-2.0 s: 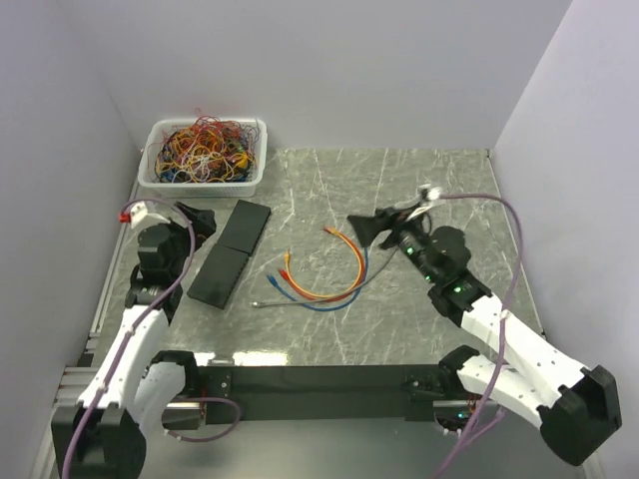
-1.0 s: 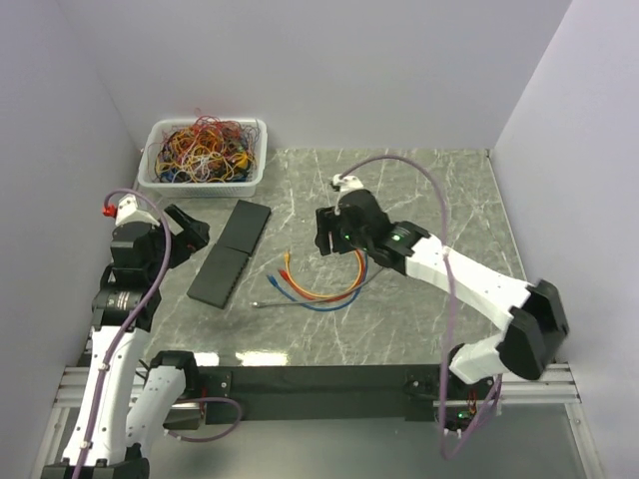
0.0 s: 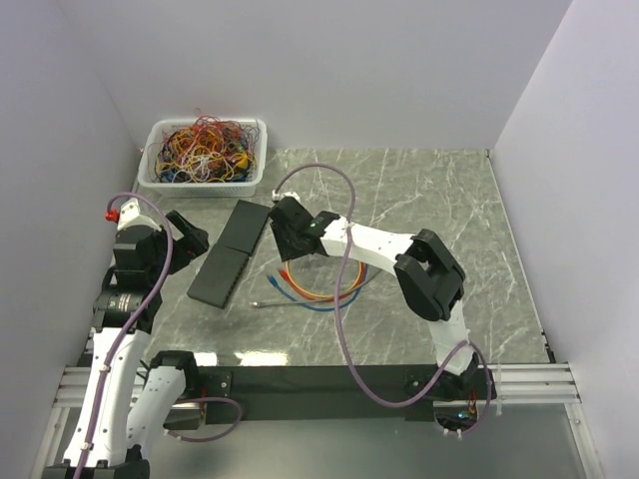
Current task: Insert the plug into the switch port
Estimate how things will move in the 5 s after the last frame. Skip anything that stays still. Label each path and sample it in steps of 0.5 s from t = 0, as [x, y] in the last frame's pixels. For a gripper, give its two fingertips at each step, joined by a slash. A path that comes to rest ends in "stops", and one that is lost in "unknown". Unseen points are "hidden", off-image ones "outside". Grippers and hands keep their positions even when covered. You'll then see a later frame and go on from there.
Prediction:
yellow ethernet cable: [326, 266] [326, 266] [328, 264] [330, 260] [314, 263] [299, 272] [293, 267] stops
robot's left gripper: [174, 251]/[204, 232] [173, 251]/[203, 232] [173, 252]/[203, 232] [174, 251]/[204, 232] [209, 235]/[231, 231] [220, 240]/[238, 235] [236, 252]/[252, 245] [257, 254]/[269, 249] [255, 249]/[263, 245] stops
robot's right gripper: [285, 256]/[296, 252] [286, 266]/[297, 262] [292, 264]/[292, 264] [303, 248]/[303, 248] [292, 263]/[292, 263] [284, 270]/[284, 270] [276, 270]/[276, 270] [270, 273]/[270, 273] stops

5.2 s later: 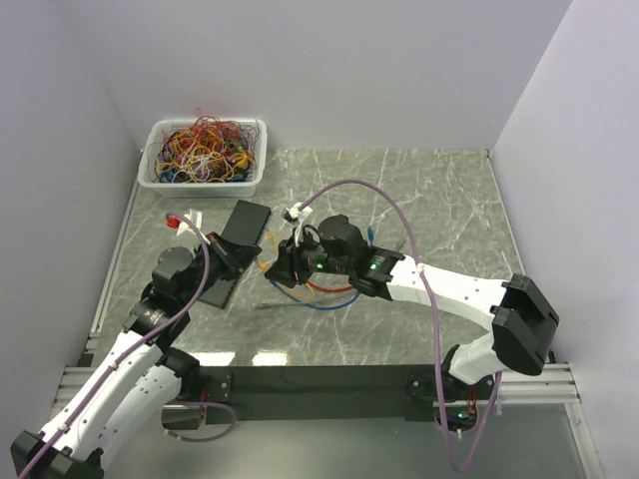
yellow ethernet cable: [288, 268] [287, 268] [286, 269] [287, 269] [317, 242] [304, 268] [286, 297] [300, 285] [346, 261] [322, 269] [307, 274]
red ethernet cable: [332, 258] [332, 258] [332, 258] [332, 258] [335, 252] [335, 250] [335, 250] [337, 248] [365, 239] [380, 235] [381, 235]
blue ethernet cable: [326, 276] [326, 276] [326, 276] [326, 276] [326, 276] [326, 276] [326, 276] [328, 274] [362, 265] [379, 261] [379, 260]
grey ethernet cable: [334, 284] [334, 284] [334, 284] [334, 284] [334, 284] [334, 284] [334, 284] [339, 283] [377, 273] [396, 267] [397, 266]
robot's left gripper: [259, 247]/[259, 247] [258, 248]/[258, 248] [258, 249]/[258, 249] [251, 252]/[261, 248] [228, 259]/[251, 246] [201, 260]/[226, 245] [194, 263]/[220, 247] [192, 263]/[218, 248] [191, 263]/[217, 248] [195, 273]/[223, 252] [192, 269]/[214, 246]
robot's right gripper: [265, 275]/[272, 267] [266, 274]/[272, 267] [263, 273]/[268, 268] [264, 271]/[265, 269] [321, 216]/[323, 215] [271, 255]/[272, 254] [251, 322]/[253, 321] [268, 302]/[269, 302] [322, 255]/[324, 255] [275, 281]/[276, 280] [273, 290]/[275, 289]

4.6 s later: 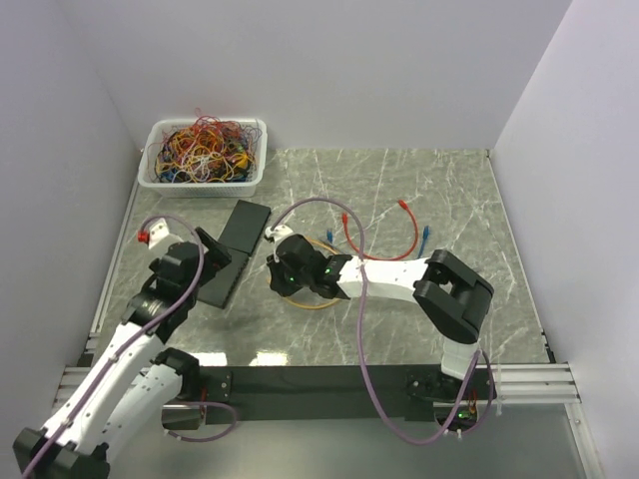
yellow ethernet cable: [307, 274] [307, 274] [304, 277] [301, 278] [298, 279] [297, 282] stops
black network switch: [218, 276] [218, 276] [222, 278] [229, 279] [233, 282] stops
robot's left gripper: [195, 267]/[223, 246] [194, 268]/[216, 246] [201, 271]/[221, 249] [211, 270]/[231, 249] [221, 267]/[241, 249] [222, 266]/[244, 248] [215, 271]/[238, 251] [216, 278]/[236, 257] stops
robot's right gripper: [273, 286]/[275, 285] [272, 291]/[273, 290] [270, 299]/[272, 298] [265, 301]/[267, 300] [261, 304]/[262, 303] stops

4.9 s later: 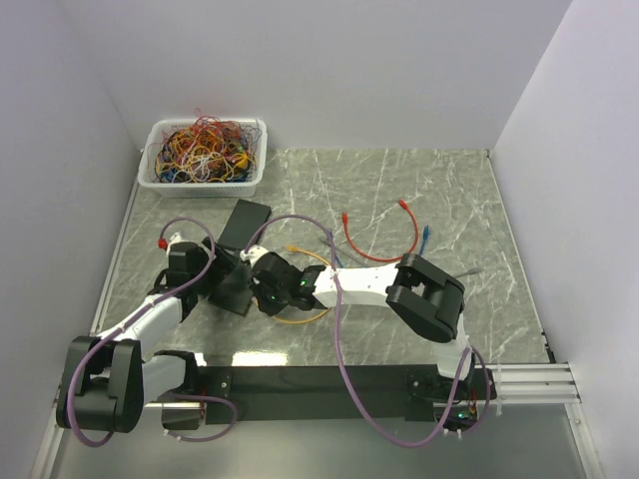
black network switch: [237, 284] [237, 284] [237, 284] [237, 284] [239, 283] [242, 283] [244, 282] [248, 282] [253, 285] stops
robot's left gripper: [218, 279]/[237, 259] [218, 279]/[238, 259] [219, 277]/[239, 259] [220, 277]/[241, 260] [225, 274]/[245, 261] [229, 274]/[247, 262] [229, 277]/[247, 265] [235, 275]/[253, 264] [241, 270]/[259, 261] [250, 266]/[268, 257] [249, 271]/[268, 257]

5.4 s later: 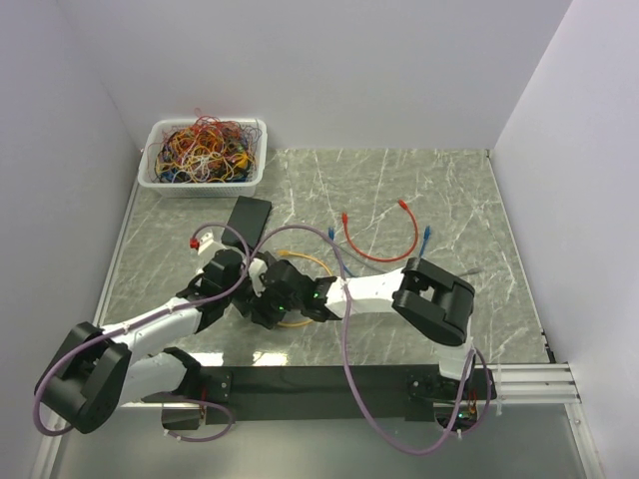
robot's left gripper: [246, 274]/[267, 258] [237, 286]/[263, 268] [217, 284]/[242, 263] [225, 301]/[248, 280] [224, 301]/[248, 281] [175, 258]/[201, 234] [152, 265]/[180, 244] [172, 235]/[204, 224] stops
robot's right gripper: [253, 318]/[262, 305] [264, 294]/[287, 276] [275, 259]/[300, 251] [258, 273]/[281, 265] [254, 279]/[276, 268] [252, 269]/[272, 248] [261, 277]/[282, 257] [262, 271]/[284, 251] [293, 239]/[319, 232] [294, 234]/[319, 229] [304, 237]/[327, 232]

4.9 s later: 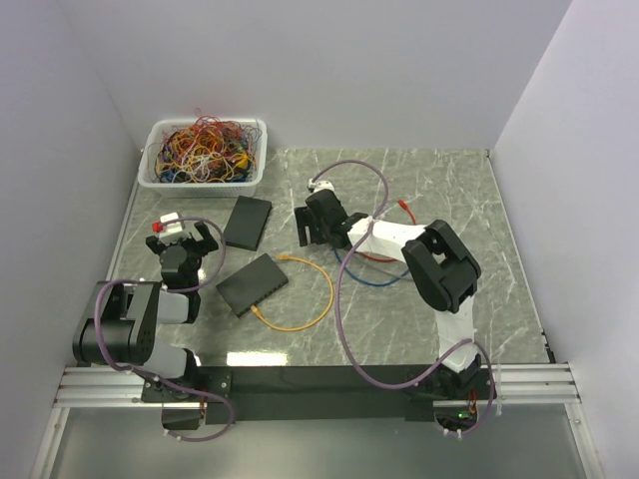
robot's right gripper: [303, 237]/[327, 232] [307, 241]/[328, 237] [313, 242]/[324, 240] [302, 252]/[312, 250] [308, 250]/[316, 249] [304, 247]/[311, 246] [304, 248]/[310, 247] [303, 250]/[308, 249] stops

